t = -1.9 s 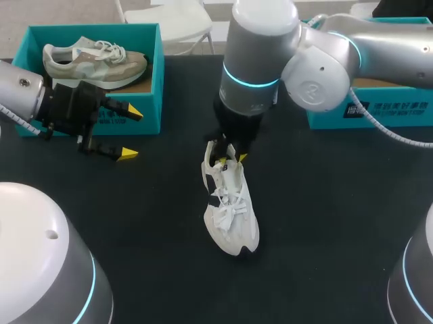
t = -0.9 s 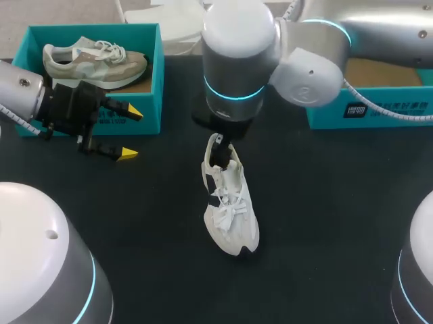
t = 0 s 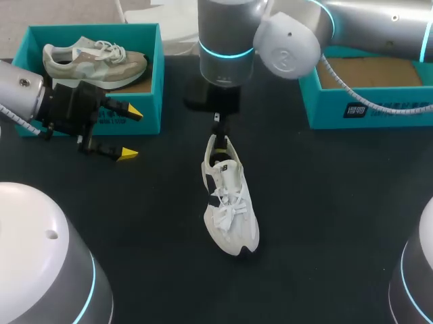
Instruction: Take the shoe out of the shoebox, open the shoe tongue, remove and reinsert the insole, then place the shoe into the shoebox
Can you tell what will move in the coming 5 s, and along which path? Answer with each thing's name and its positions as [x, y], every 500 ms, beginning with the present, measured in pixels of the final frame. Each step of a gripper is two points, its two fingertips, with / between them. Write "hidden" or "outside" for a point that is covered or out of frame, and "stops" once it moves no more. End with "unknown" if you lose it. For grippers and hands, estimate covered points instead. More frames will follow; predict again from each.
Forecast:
white and black sneaker: [230, 198] [230, 198] [230, 197] [232, 191] [239, 165] [264, 126] [269, 119] [306, 98] [348, 84] [380, 77] [411, 65]
robot's right gripper: [221, 152]/[225, 125] [221, 154]/[220, 127] [220, 157]/[217, 131] [222, 150]/[221, 143] [230, 129]/[230, 126] [251, 77]/[250, 74] [257, 69]/[257, 66] [289, 52]/[289, 49] [340, 35]/[339, 32] [349, 34]/[348, 31] [384, 23]/[383, 20]

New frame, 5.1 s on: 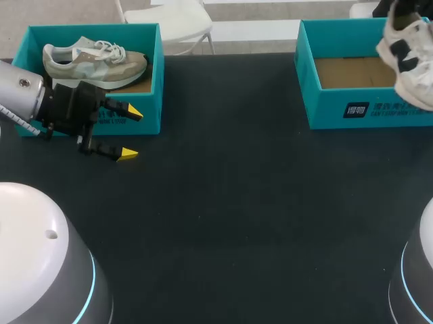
white and black sneaker: [419, 62] [430, 54] [419, 51] [408, 48] [399, 44] [396, 42] [396, 57] [391, 67] [388, 75] [386, 80] [383, 85]
robot's right gripper: [398, 21]/[398, 18] outside outside outside outside outside outside outside outside outside [428, 89]/outside

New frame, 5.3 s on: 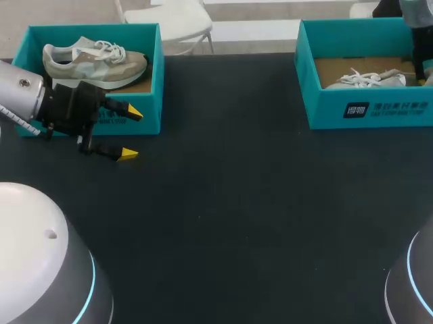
robot's left gripper: [140, 123]/[137, 155] [140, 123]/[137, 155] [140, 123]/[137, 155] [140, 123]/[137, 155] [131, 105]/[124, 140] [132, 89]/[114, 122] [126, 77]/[104, 108] [101, 58]/[73, 77] [66, 49]/[37, 51] [68, 47]/[38, 45] [66, 40]/[34, 38]
robot's right gripper: [426, 89]/outside [415, 80]/outside [404, 67]/outside [393, 68]/[431, 64] stops

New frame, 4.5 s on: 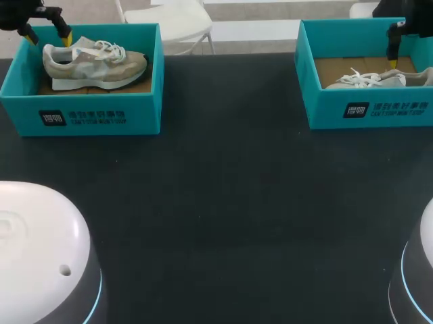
beige sneaker: [94, 66] [94, 66] [94, 66] [94, 66] [94, 66] [94, 66] [95, 65] [87, 49] [65, 28] [44, 7] [41, 3]
robot's left gripper: [68, 47]/[38, 45] [66, 40]/[34, 38] [60, 39]/[32, 38] [49, 48]/[33, 47] [56, 54]/[37, 54] [58, 64]/[41, 64] [53, 69]/[44, 68] [42, 54]/[37, 53] [11, 18]/[6, 17] outside outside

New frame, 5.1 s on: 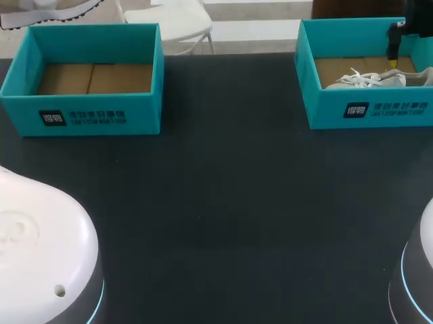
beige sneaker: [42, 3] [73, 8] [104, 24] [141, 58] [158, 75] [165, 85] [176, 98] [211, 137] [234, 169] [238, 187] [238, 198]
robot's left gripper: outside [13, 8]/[6, 7] [42, 25]/[35, 23] [75, 59]/[67, 56] [94, 72]/[87, 69] [94, 72]/[87, 70] [109, 91]/[102, 88] [148, 128]/[141, 126] [168, 158]/[161, 156] [175, 172]/[169, 169] [179, 182]/[173, 179]

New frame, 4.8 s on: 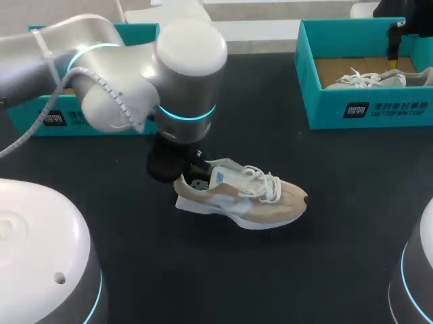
beige sneaker: [238, 195] [238, 203] [237, 210] stops
robot's left gripper: [177, 179]/[171, 175] [180, 189]/[174, 186] [180, 196]/[171, 192] [195, 197]/[163, 184] [191, 172]/[155, 172] [158, 156]/[124, 173] [146, 150]/[123, 181] [135, 155]/[119, 190] [122, 168]/[114, 203] [114, 182]/[109, 215] [111, 191]/[107, 222]

